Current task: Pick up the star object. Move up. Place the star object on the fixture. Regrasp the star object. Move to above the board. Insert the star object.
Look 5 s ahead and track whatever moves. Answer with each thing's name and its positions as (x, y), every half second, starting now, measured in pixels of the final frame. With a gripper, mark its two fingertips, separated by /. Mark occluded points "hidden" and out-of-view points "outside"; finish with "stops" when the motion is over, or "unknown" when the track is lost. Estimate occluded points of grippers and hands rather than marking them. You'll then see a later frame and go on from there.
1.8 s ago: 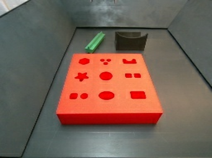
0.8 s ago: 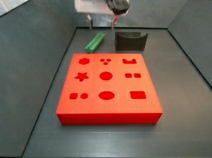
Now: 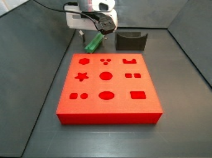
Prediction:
green star peg: (95, 43) (92, 43) (92, 43) (92, 42) (92, 36) (91, 26) (90, 12) (91, 3) (98, 2) (109, 3) (118, 1)
gripper: (103, 45)/(86, 43) (98, 45)/(90, 44) (98, 45)/(90, 44) (98, 45)/(90, 44) (98, 38)/(90, 37) (98, 29)/(90, 29) (98, 15)/(89, 15) (97, 3)/(88, 3) (105, 6)/(95, 6) (114, 8)/(104, 7) (123, 7)/(113, 7)

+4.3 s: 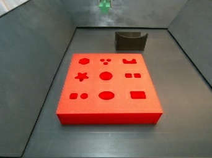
green star peg: (105, 3) (114, 2) (123, 0) (131, 0) (134, 2) (133, 16) (132, 31) (132, 34) stops
gripper: (111, 7)/(101, 7) (119, 8)/(109, 8) (128, 5)/(118, 5) (137, 4)/(126, 5) (141, 5)/(130, 5) (138, 21)/(129, 21) (137, 36)/(128, 36) (141, 37)/(124, 36) (145, 26)/(125, 26) (149, 11)/(126, 11) outside

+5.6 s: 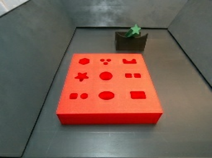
green star peg: (131, 34) (131, 34) (131, 34) (131, 34) (131, 34) (131, 34) (131, 34) (131, 34) hidden hidden (137, 10)
gripper: outside outside outside outside outside outside (149, 7)/(126, 6) (147, 23)/(125, 24) (144, 37)/(123, 37) (141, 29)/(131, 29) (145, 13)/(135, 13)

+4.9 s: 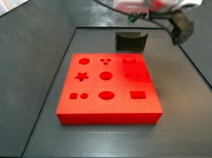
green star peg: (137, 13) (139, 2) hidden hidden hidden hidden (101, 0) (99, 1) (93, 3) (88, 15) (83, 30)
gripper: (145, 17)/(134, 16) outside outside outside outside outside outside outside outside (92, 6)/(74, 3) (89, 22)/(72, 19)

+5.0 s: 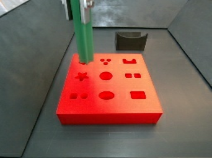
green star peg: (83, 30) (82, 35) (81, 47) (80, 48) (78, 49) (78, 50) (77, 50) (77, 50) (77, 50) (78, 50) (79, 49)
gripper: (89, 22)/(72, 19) (88, 32)/(72, 28) (87, 44)/(72, 40) (85, 46)/(70, 42) (84, 47)/(69, 43) (83, 48)/(69, 44) (82, 49)/(68, 44) (82, 49)/(68, 44) (82, 49)/(68, 44) (83, 48)/(69, 44) (84, 47)/(70, 43)

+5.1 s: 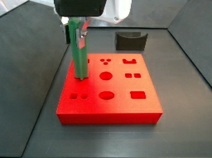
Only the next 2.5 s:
green star peg: (79, 49) (80, 48) (79, 49) (78, 52) (80, 63) (81, 69)
gripper: (84, 47)/(70, 43) (84, 47)/(71, 42) (83, 48)/(70, 43) (82, 51)/(70, 46) (84, 63)/(72, 58) (85, 67)/(73, 62)

